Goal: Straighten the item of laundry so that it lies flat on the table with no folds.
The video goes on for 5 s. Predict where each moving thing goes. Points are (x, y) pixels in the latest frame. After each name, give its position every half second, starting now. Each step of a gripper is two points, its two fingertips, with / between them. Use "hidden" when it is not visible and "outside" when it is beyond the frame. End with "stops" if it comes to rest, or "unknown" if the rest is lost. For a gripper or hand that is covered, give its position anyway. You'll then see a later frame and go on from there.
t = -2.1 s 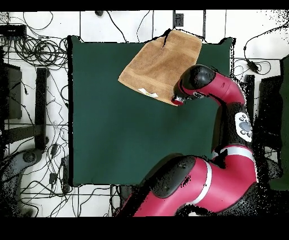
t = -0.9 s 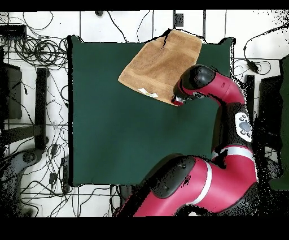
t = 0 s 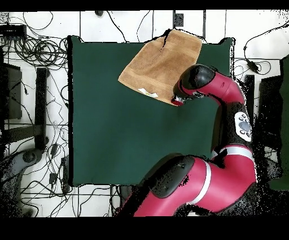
gripper: (173, 101)/(174, 100) (173, 104)/(173, 102) (172, 111)/(174, 104) stops

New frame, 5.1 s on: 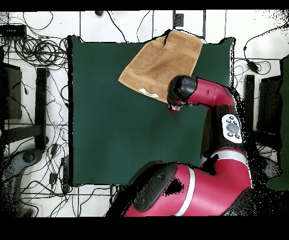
gripper: (173, 111)/(175, 103) (173, 110)/(175, 103) (173, 110)/(175, 102) (173, 110)/(175, 102) (173, 110)/(175, 102) (174, 107)/(176, 101) (175, 103)/(175, 103) stops

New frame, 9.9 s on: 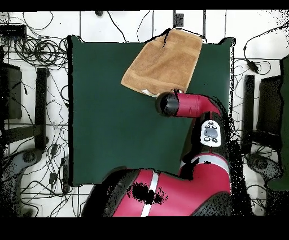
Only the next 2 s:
gripper: (179, 101)/(179, 101) (184, 98)/(184, 98) stops

